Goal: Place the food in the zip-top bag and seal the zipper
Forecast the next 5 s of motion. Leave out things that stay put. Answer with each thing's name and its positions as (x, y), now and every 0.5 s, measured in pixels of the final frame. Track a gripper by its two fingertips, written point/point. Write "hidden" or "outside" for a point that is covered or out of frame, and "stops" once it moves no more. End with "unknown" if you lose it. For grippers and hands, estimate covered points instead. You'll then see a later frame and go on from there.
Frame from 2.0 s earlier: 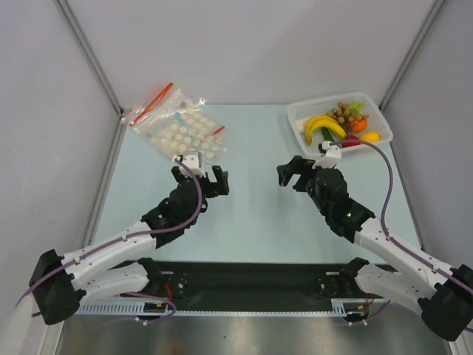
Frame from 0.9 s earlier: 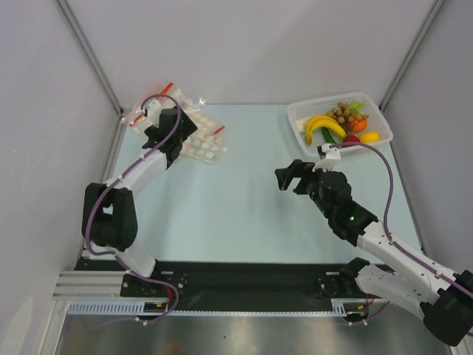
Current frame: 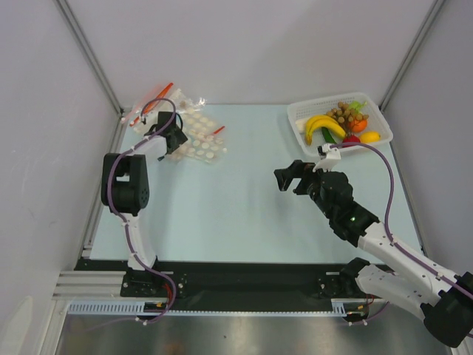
clear bag with blue zipper: (177, 136) (177, 137) (173, 142) (169, 150) (169, 150) (169, 150) (169, 150) (167, 151) (163, 153) (169, 137) (194, 143)
robot's left gripper: (163, 154)/(179, 142) (174, 146)/(174, 146) (165, 138)/(165, 138) (157, 129)/(157, 129) (155, 135)/(174, 122) (175, 144)/(197, 138) (178, 159)/(195, 155) (180, 164)/(189, 163) (179, 168)/(179, 168) (163, 146)/(163, 146) (209, 164)/(209, 164)
robot's right gripper: (276, 170)/(299, 170) (277, 170)/(300, 170) (275, 171)/(298, 172) (272, 173)/(295, 173) (271, 173)/(294, 173) (271, 173)/(294, 173) (271, 173)/(294, 173) (271, 173)/(294, 173) (272, 173)/(294, 172) (268, 176)/(290, 175) (255, 170)/(271, 168)

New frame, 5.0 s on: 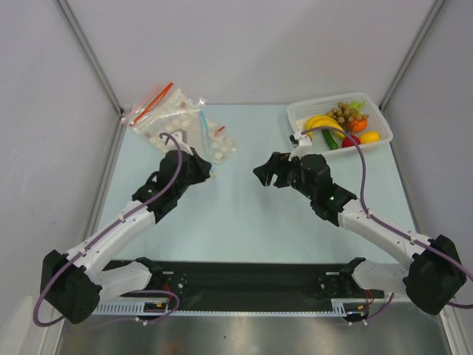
clear bag with blue zipper: (194, 143) (241, 157) (253, 163) (257, 164) (260, 166) (266, 170) (263, 179) (258, 184) (256, 185) (255, 182) (254, 178)
robot's left gripper: (209, 164)/(209, 164) (244, 182)/(244, 182) (252, 189)/(252, 189) (255, 188)/(255, 188) (256, 191)/(256, 191) (261, 193)/(261, 193) (255, 190)/(262, 193) (252, 187)/(265, 193) (259, 189)/(264, 191) (247, 181)/(247, 181) (231, 175)/(231, 175)
robot's right gripper: (255, 170)/(271, 168) (252, 181)/(265, 178) (260, 177)/(274, 175) (266, 174)/(280, 172) (271, 171)/(286, 170) (273, 172)/(285, 172) (275, 176)/(275, 176) (267, 181)/(267, 181) (264, 181)/(264, 181) (268, 177)/(268, 177) (271, 175)/(280, 175)

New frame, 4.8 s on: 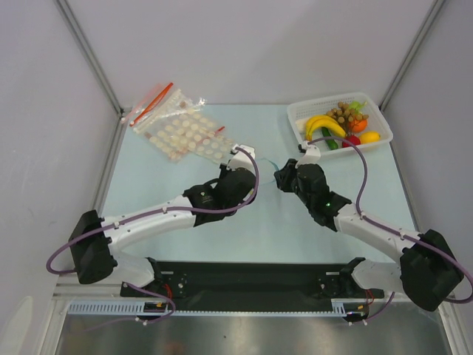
clear bag with blue zipper: (256, 178) (249, 179) (253, 181) (251, 181) (249, 182) (249, 182) (249, 182) (250, 182) (249, 181) stops
bunch of brown longans: (346, 115) (346, 115) (346, 115) (346, 115) (346, 115) (346, 115) (348, 115) (349, 116) (352, 100) (323, 108) (306, 133)
robot's left gripper: (233, 175)/(233, 175) (228, 174)/(228, 174) (235, 180)/(235, 180) (231, 179)/(231, 179) (236, 179)/(236, 179) (240, 180)/(240, 180) (243, 185)/(243, 185) (243, 184)/(243, 184) (240, 182)/(240, 182) stops
robot's right gripper: (276, 173)/(279, 173) (265, 178)/(280, 178) (262, 176)/(279, 174) (302, 153)/(319, 158) (331, 122)/(349, 136) (331, 106)/(350, 119) (337, 111)/(354, 124) (353, 123)/(353, 124) (357, 102)/(358, 103) (338, 106)/(339, 107) (303, 155)/(304, 155)

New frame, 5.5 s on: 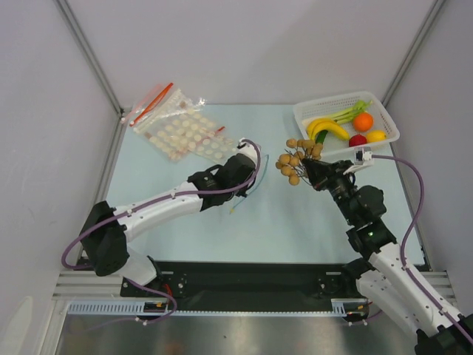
clear bag with blue zipper: (245, 182) (260, 184) (269, 191) (271, 191) (270, 190) (259, 190) (251, 191) (248, 194) (248, 194) (253, 192) (259, 191)
bunch of brown longans: (299, 159) (303, 177) (294, 189) (287, 188) (284, 186) (279, 183) (276, 182) (276, 180) (273, 186) stops
robot's left gripper: (242, 182)/(242, 182) (265, 184)/(265, 184) (279, 197)/(279, 197) (282, 197)/(282, 197) (280, 189)/(280, 189) (270, 183)/(270, 183) (268, 180)/(268, 180) (269, 182)/(269, 182) (267, 186)/(267, 186) stops
robot's right gripper: (306, 159)/(307, 158) (311, 170)/(312, 169) (298, 180)/(298, 179) (289, 181)/(289, 180) (287, 176)/(287, 175) (277, 174)/(278, 173) (276, 177)/(282, 170) (272, 172)/(276, 169) (267, 183)/(269, 181) (273, 179)/(275, 178) (272, 181)/(274, 180)

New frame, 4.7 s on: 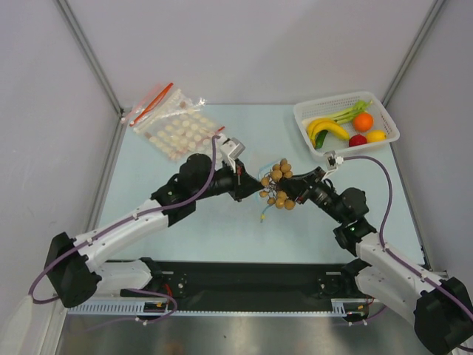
clear bag with blue zipper: (255, 191) (263, 191) (266, 186) (270, 186) (273, 187) (276, 186) (285, 186) (289, 189) (291, 191) (290, 192) (284, 191)
bunch of brown longans: (277, 185) (274, 186) (276, 184) (277, 182) (277, 183) (279, 183) (286, 183) (288, 186) (288, 187) (286, 187) (281, 186)
robot's left gripper: (264, 186)/(264, 186) (270, 188)/(270, 188) (273, 194)/(273, 194) (279, 199)/(279, 199) (275, 195)/(275, 195) (280, 197)/(280, 197) (292, 197)/(292, 197) (288, 199)/(288, 199) (285, 194)/(285, 194) (279, 199)/(279, 199) (277, 195)/(277, 195)
robot's right gripper: (276, 178)/(278, 177) (267, 181)/(270, 180) (270, 177)/(273, 176) (273, 176)/(275, 175) (265, 178)/(268, 177) (281, 176)/(285, 176) (294, 175)/(298, 175) (296, 180)/(301, 180) (291, 179)/(302, 178) (292, 177)/(303, 177) (294, 181)/(296, 181)

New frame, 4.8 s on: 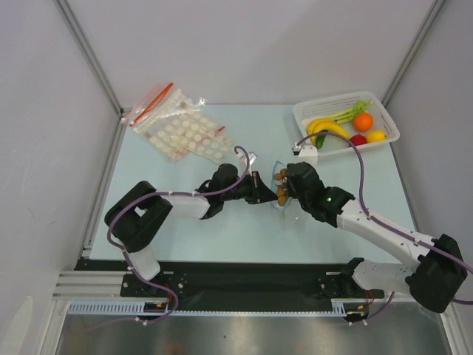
clear bag with blue zipper: (289, 192) (277, 189) (266, 185) (259, 181) (257, 182) (259, 189) (260, 195) (263, 191) (277, 192) (282, 192) (286, 191)
bunch of brown longans: (285, 187) (277, 184) (269, 180) (260, 177) (256, 181) (258, 190) (261, 196) (263, 190) (277, 191) (283, 190) (288, 189)
robot's left gripper: (277, 197)/(277, 197) (277, 187)/(277, 187) (261, 176)/(261, 176) (245, 178)/(245, 178) (246, 178)/(246, 178) (253, 185)/(253, 185) (253, 185)/(253, 185) (253, 181)/(255, 183) (249, 184)/(263, 194) (255, 183)/(273, 197) (265, 195)/(280, 206)
robot's right gripper: (291, 181)/(299, 180) (295, 179)/(295, 179) (288, 177)/(288, 177) (289, 175)/(289, 175) (271, 183)/(272, 183) (280, 175)/(289, 174) (272, 183)/(285, 180) (284, 181)/(284, 181) (292, 180)/(292, 180) (302, 176)/(302, 176) (301, 176)/(301, 176)

